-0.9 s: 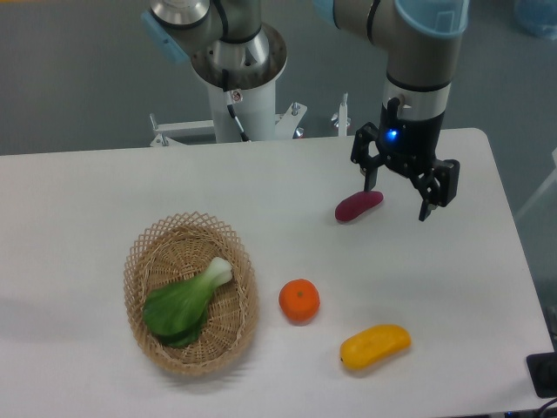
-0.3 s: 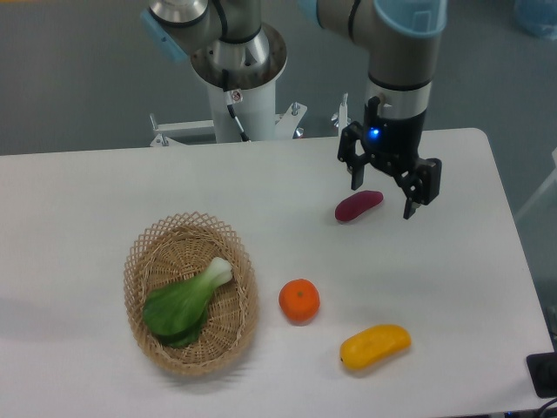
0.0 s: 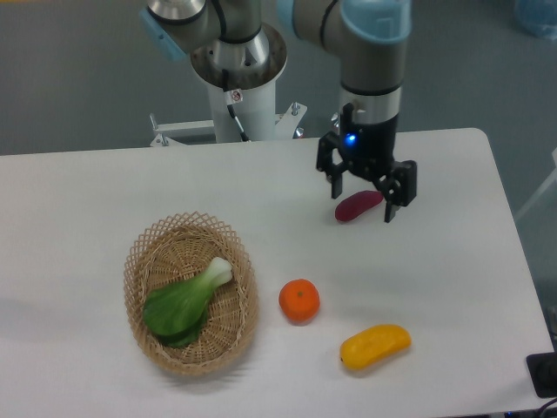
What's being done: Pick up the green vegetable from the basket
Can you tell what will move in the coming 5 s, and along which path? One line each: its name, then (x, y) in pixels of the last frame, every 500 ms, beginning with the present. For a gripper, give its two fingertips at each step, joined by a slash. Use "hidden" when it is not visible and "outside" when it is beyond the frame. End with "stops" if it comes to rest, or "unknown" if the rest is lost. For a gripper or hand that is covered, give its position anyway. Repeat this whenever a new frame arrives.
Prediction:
green bok choy: (184, 305) (184, 305) (184, 305) (184, 305) (184, 305) (184, 305) (184, 305) (184, 306) (184, 307) (200, 308) (241, 303)
gripper: (390, 216)/(341, 195) (337, 237)/(287, 218) (269, 263)/(224, 242) (234, 278)/(195, 252) (227, 291)/(191, 265) (222, 295)/(187, 269) (220, 296)/(190, 274) (215, 294)/(195, 279) (211, 292)/(199, 284) (220, 291)/(208, 283) (268, 280)/(253, 274)

